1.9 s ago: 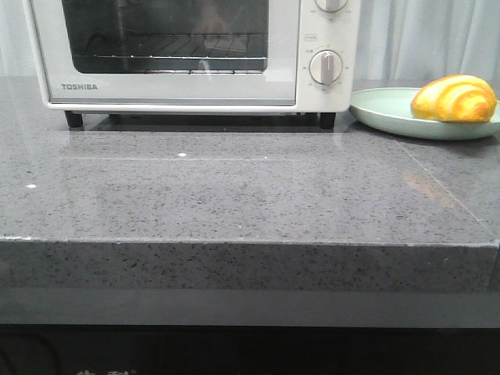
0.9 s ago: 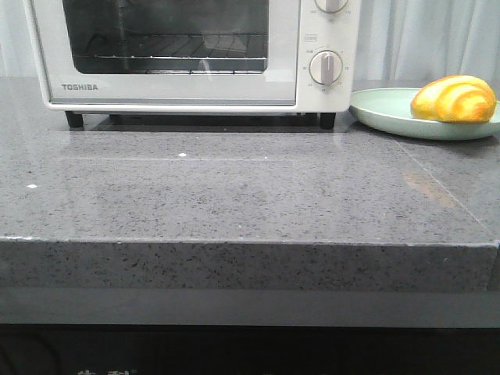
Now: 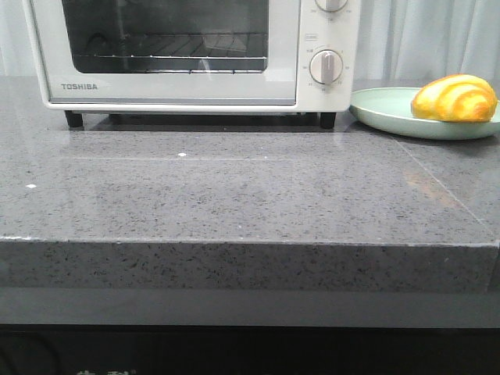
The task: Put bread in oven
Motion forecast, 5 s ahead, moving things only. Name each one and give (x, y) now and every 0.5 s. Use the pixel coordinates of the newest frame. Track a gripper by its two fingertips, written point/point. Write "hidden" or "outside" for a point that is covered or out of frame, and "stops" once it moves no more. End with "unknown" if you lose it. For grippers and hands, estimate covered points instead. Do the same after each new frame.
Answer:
oven door with glass window: (166, 48) (166, 48) (166, 48) (166, 48) (165, 49) (163, 63) (159, 97) (155, 131) stops
robot's right gripper: outside outside outside outside outside outside outside outside outside (488, 5)/outside (434, 61)/(480, 87)

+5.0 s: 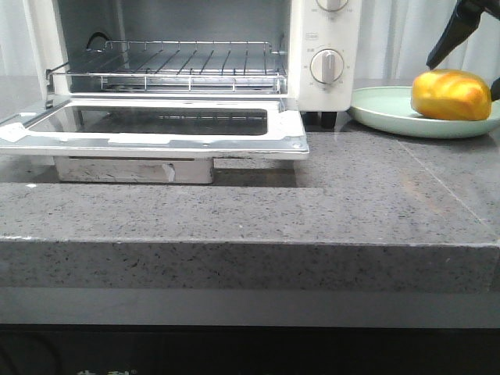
golden croissant bread: (451, 96) (448, 92) (457, 25) (413, 7) (270, 22) (195, 32) (193, 29) (173, 32) (180, 50) stops
robot's right gripper: (434, 64)/(479, 91) (439, 74)/(469, 91) outside/(490, 9) outside outside/(234, 4) outside/(227, 19) (183, 1)/(223, 30) outside/(221, 7) outside outside outside

